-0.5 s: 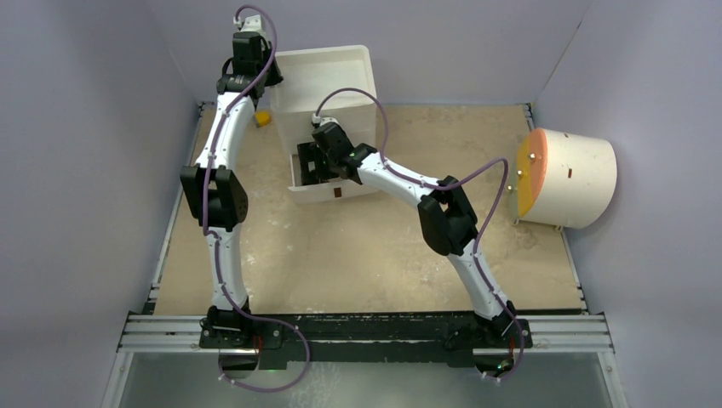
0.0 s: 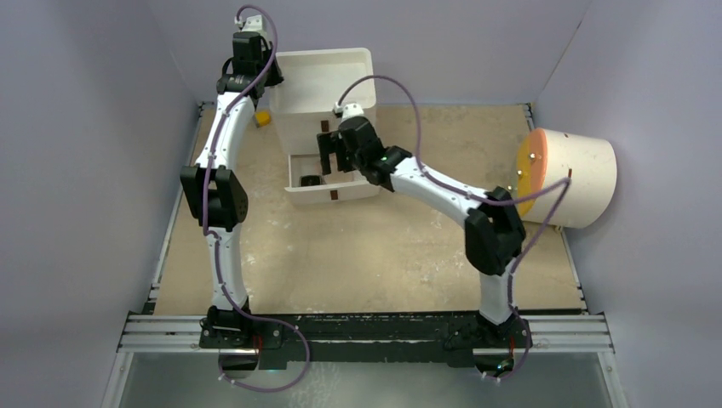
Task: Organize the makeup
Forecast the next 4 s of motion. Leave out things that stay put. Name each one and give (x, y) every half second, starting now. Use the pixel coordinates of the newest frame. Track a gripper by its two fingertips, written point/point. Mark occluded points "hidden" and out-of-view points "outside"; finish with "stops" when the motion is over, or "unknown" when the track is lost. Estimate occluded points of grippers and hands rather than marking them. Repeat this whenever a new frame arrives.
white drawer with brown handle: (331, 177) (331, 171) (331, 165) (331, 156) stops
robot's left gripper: (276, 75)/(280, 75) (276, 76)/(280, 75) (277, 76)/(281, 76) (277, 76)/(282, 75) (277, 75)/(281, 75) (280, 67)/(284, 67) (283, 69)/(290, 68) (279, 72)/(305, 69) (194, 27)/(240, 30)
robot's right gripper: (324, 162)/(354, 154) (333, 203)/(362, 193) (308, 215)/(336, 202) (305, 182)/(333, 171) (310, 164)/(336, 153) (318, 155)/(344, 143) (337, 129)/(370, 122) (352, 136)/(385, 129) (385, 129)/(423, 124)

